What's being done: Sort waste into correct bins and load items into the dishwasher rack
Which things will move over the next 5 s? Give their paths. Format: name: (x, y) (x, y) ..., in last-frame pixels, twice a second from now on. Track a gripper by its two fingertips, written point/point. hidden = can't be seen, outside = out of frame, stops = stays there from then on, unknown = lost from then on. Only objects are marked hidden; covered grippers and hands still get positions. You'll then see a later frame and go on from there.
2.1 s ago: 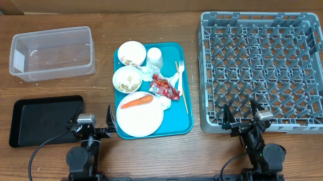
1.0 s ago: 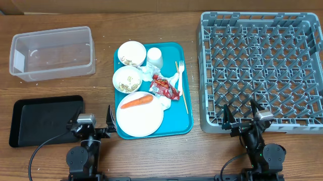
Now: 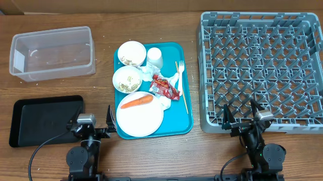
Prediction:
orange carrot: (137, 102) (137, 102) (137, 102) (137, 102) (137, 102) (138, 102) (139, 106) (141, 110) (142, 112) stops
robot's left gripper: (82, 107)/(109, 106) (88, 106)/(114, 106) (118, 110)/(137, 122) (117, 104)/(139, 107) (125, 102)/(147, 108) (132, 94)/(150, 106) (138, 100)/(153, 115) (134, 109)/(149, 124) (137, 104)/(153, 119) (134, 110)/(144, 118) (140, 114)/(142, 115)

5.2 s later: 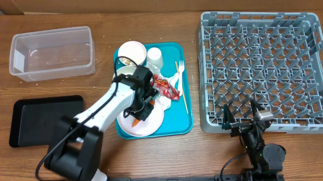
orange carrot: (144, 113) (100, 110) (44, 118) (52, 123) (55, 116) stops
robot's left gripper: (141, 115)/(143, 117) (97, 94)/(101, 93) (43, 120)/(44, 116) (45, 129)/(47, 111) (50, 112)/(59, 93) (121, 74)/(146, 77) (125, 81)/(147, 88) (127, 83)/(145, 91) (129, 78)/(144, 84) (130, 82)/(143, 88) (132, 85)/(141, 89)

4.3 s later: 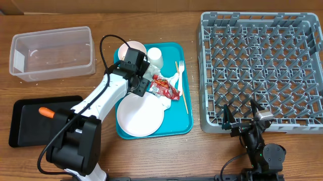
white bowl: hidden hidden hidden (127, 79) (121, 79) (102, 85) (76, 98) (59, 105) (51, 105) (47, 106) (55, 108)
robot's left gripper: (129, 82)/(143, 87) (130, 84)/(143, 89) (135, 82)/(140, 84) (138, 84)/(138, 84) (135, 76)/(135, 76) (101, 75)/(101, 75) (73, 89)/(73, 89) (54, 100)/(54, 100) (43, 103)/(42, 103) (38, 104)/(38, 104) (36, 102)/(35, 102)

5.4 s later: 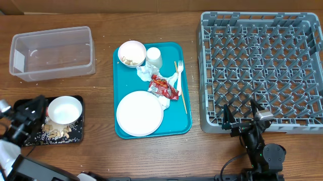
white bowl: (65, 111) (65, 111) (65, 111) (63, 113) (64, 104) (60, 91) (50, 79) (52, 83) (54, 85) (76, 103) (31, 103)
robot's left gripper: (48, 99)/(45, 95) (57, 101)/(58, 96) (41, 119)/(47, 109) (46, 124)/(50, 118) (52, 117)/(52, 117) (57, 102)/(57, 102) (54, 93)/(54, 92) (57, 95)/(57, 95) (62, 99)/(62, 99) (74, 116)/(74, 116) (26, 121)/(26, 121)

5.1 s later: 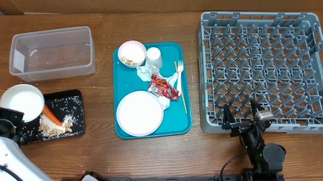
white bowl: (22, 103) (12, 105) (2, 106) (1, 104) (1, 93) (0, 74) (3, 54) (16, 51) (29, 52) (91, 35) (135, 61)
robot's left gripper: (16, 122)/(16, 122) outside outside outside outside outside outside (11, 47)/(11, 47) (25, 52)/(25, 52) (70, 39)/(70, 39) (119, 64)/(119, 64)

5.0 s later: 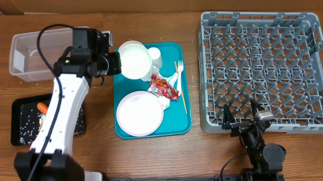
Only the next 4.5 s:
white bowl: (135, 61) (134, 73) (130, 76) (127, 79) stops
pale pink bowl: (132, 54) (132, 54) (132, 54) (132, 54) (132, 54) (132, 54) (132, 54) hidden hidden (120, 53)
robot's left gripper: (119, 64)/(119, 64) (119, 76)/(120, 76) (108, 80)/(121, 78) (120, 59)/(135, 59) (131, 57)/(140, 61) (130, 57)/(139, 63) (134, 62)/(141, 67) (138, 62)/(139, 63) (145, 60)/(145, 60) (130, 51)/(131, 51)

